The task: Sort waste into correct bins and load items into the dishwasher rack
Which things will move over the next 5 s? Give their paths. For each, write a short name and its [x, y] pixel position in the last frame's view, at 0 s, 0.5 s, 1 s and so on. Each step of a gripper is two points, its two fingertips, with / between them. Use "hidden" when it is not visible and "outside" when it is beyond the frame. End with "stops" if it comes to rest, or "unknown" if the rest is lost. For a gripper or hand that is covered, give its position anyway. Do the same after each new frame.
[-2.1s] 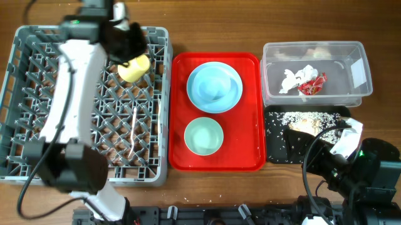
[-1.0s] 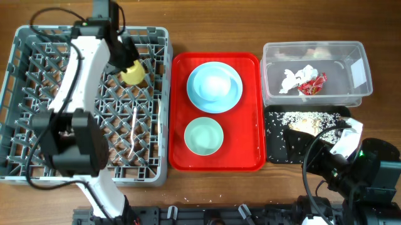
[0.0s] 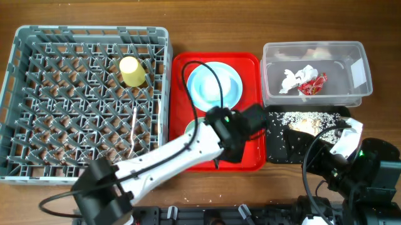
mint green bowl: [204, 136] [185, 125] [166, 113] [145, 115] [126, 134] [120, 144] [119, 146] [116, 151] stops
light blue bowl: [214, 85] [214, 85] [214, 85] [214, 85] [214, 85] [214, 85] [214, 85] [214, 85] [214, 85] [214, 85] [181, 82]
robot's left gripper: [217, 148]/[231, 152] [209, 149]/[219, 152] [223, 128]/[223, 128] [148, 111]/[148, 111] [115, 126]/[116, 124] [99, 133]/[99, 129] [127, 141]/[127, 141] [109, 151]/[109, 151] [192, 95]/[196, 94] [227, 79]/[235, 80] [220, 93]/[220, 93]

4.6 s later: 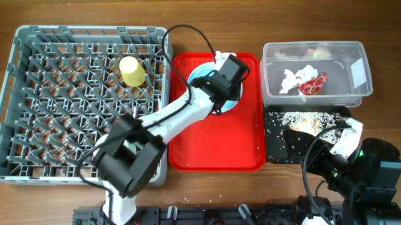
light blue bowl: [214, 85] [173, 82] [142, 88] [129, 99] [125, 102] [112, 104] [100, 107] [113, 108] stops
robot's left gripper: [225, 82]/[233, 83] [220, 92]/[220, 92] [144, 83]/[144, 83] [123, 84]/[123, 83] [98, 84]/[102, 74] [131, 101]/[134, 100] [86, 90]/[96, 83] [125, 98]/[130, 94] [100, 115]/[107, 110] [103, 94]/[110, 88] [161, 80]/[171, 78]

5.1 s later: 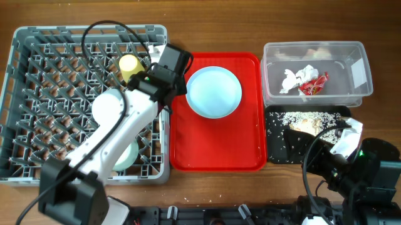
light blue plate: [213, 92] [213, 92] [213, 92] [213, 92] [214, 92] [189, 79] [139, 51] [146, 51] [150, 46] [156, 49] [161, 53]
robot's left gripper: [162, 81]/[172, 80] [161, 96]/[165, 96] [162, 99]/[163, 99] [154, 95]/[164, 95] [242, 92]/[255, 96] [243, 89]/[243, 89] [141, 38]/[142, 38] [145, 37]/[145, 37] [146, 24]/[146, 24] [162, 34]/[162, 34] [138, 50]/[158, 33]

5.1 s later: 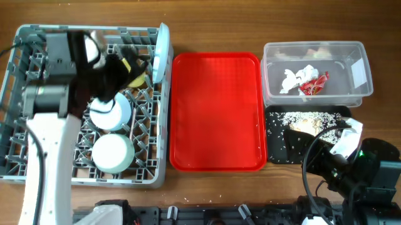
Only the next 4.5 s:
robot's left gripper: [124, 79]/[148, 59] [108, 116]/[136, 94] [107, 116]/[135, 94] [107, 116]/[135, 94] [107, 116]/[135, 94] [68, 171]/[101, 156] [93, 113]/[121, 113] [108, 118]/[133, 114] [109, 116]/[144, 122] [108, 116]/[143, 122]
robot's right gripper: [286, 131]/[312, 141] [286, 132]/[312, 141] [303, 114]/[350, 101] [271, 121]/[303, 112] stops

